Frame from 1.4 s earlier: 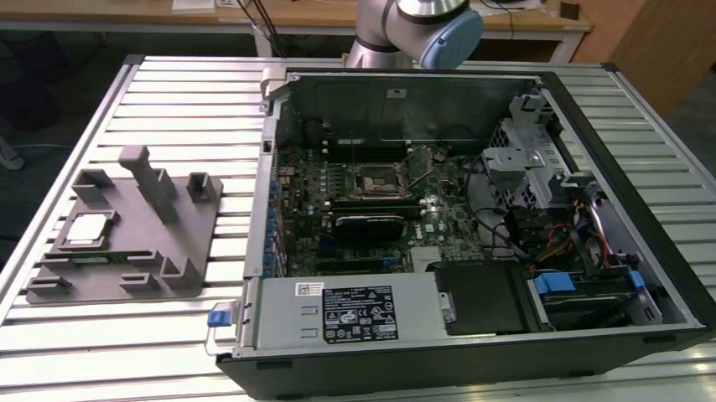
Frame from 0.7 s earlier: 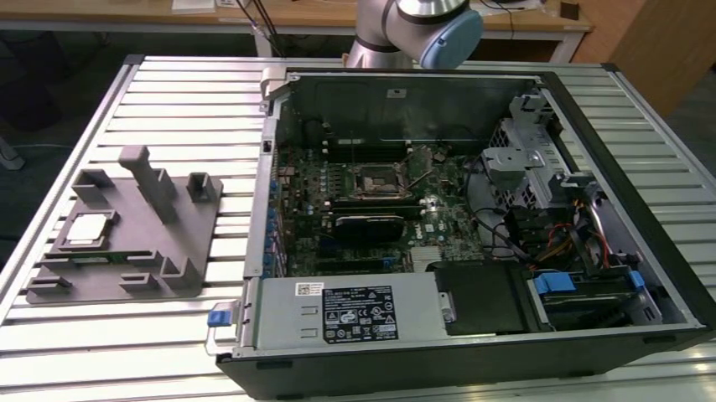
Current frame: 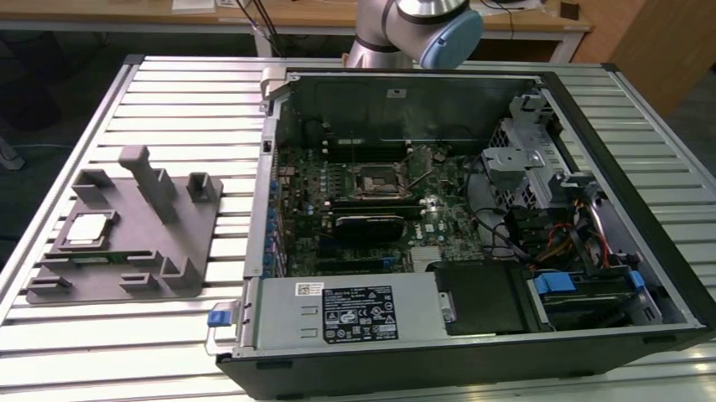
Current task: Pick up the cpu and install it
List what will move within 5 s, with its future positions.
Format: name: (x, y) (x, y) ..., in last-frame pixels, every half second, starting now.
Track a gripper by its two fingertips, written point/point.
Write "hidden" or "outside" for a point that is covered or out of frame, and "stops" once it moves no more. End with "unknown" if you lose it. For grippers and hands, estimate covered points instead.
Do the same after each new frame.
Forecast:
gripper: outside outside outside outside outside outside outside outside outside (1, 137)/(1, 137) (4, 140)/(3, 140)

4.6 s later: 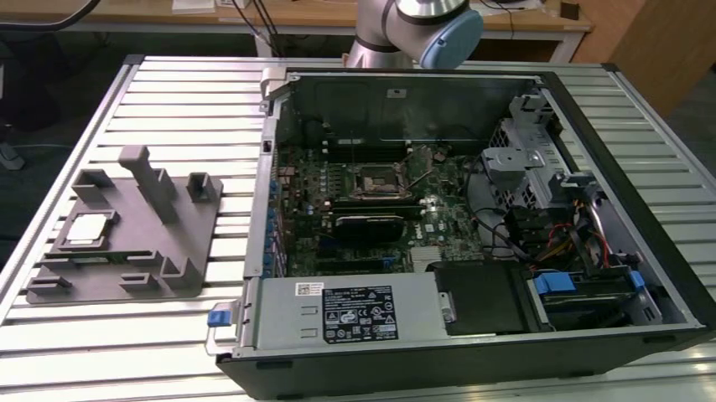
gripper: (2, 137)/(1, 137) (4, 140)/(4, 140) (7, 143)/(6, 143) (9, 145)/(9, 145) (11, 147)/(10, 147) (13, 149)/(12, 149) (14, 151)/(14, 151) (16, 153)/(16, 152) (17, 154)/(17, 154) stops

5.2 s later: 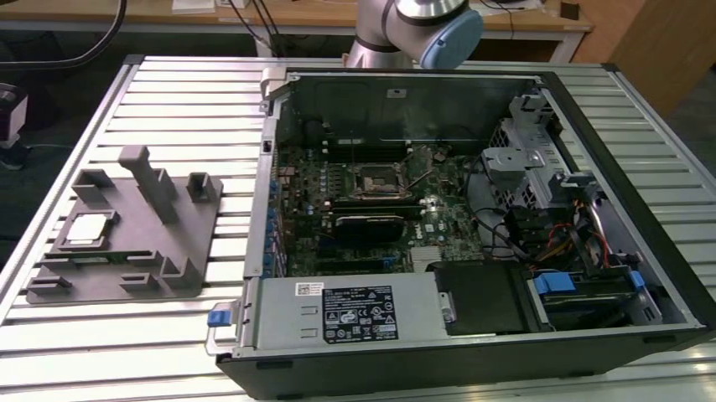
gripper: (22, 159)/(21, 159) (25, 162)/(24, 162) (27, 164)/(27, 164) (30, 167)/(29, 167) (32, 170)/(32, 170) (36, 173)/(35, 173) (39, 177)/(38, 176) (42, 180)/(41, 180) (44, 182)/(44, 182) (47, 185)/(46, 185) (49, 187)/(48, 187)

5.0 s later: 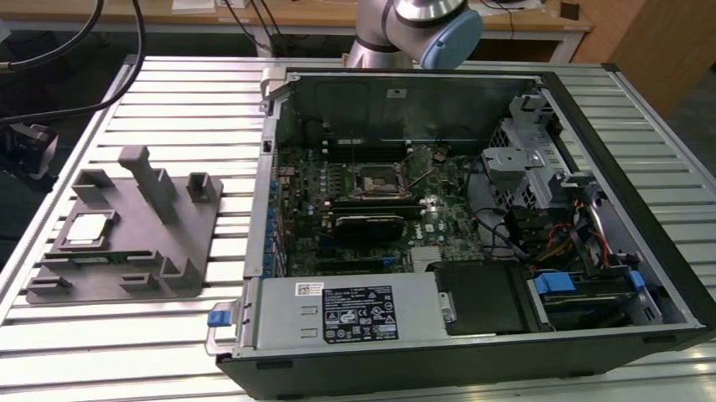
gripper: (49, 187)/(48, 187) (51, 189)/(50, 189) (54, 192)/(53, 192) (56, 195)/(56, 195) (59, 198)/(59, 198) (62, 201)/(61, 201) (64, 203)/(63, 203) (65, 206)/(65, 206) (67, 208)/(66, 208) stops

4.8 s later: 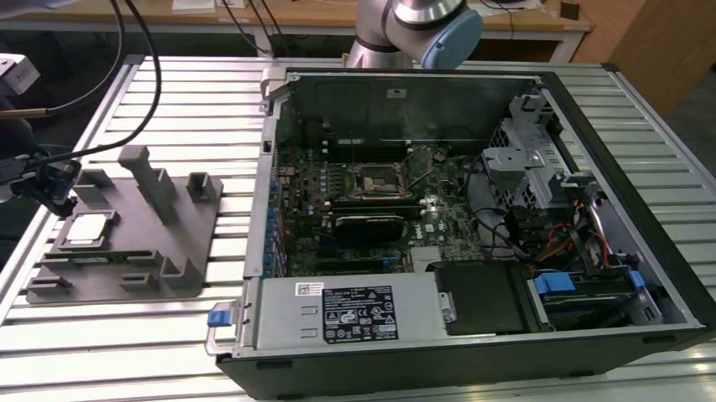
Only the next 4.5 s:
gripper: (68, 210)/(68, 210) (69, 212)/(69, 212) (71, 213)/(70, 213) (72, 215)/(72, 215) (74, 217)/(74, 217) (76, 218)/(75, 218) (77, 220)/(76, 220) stops

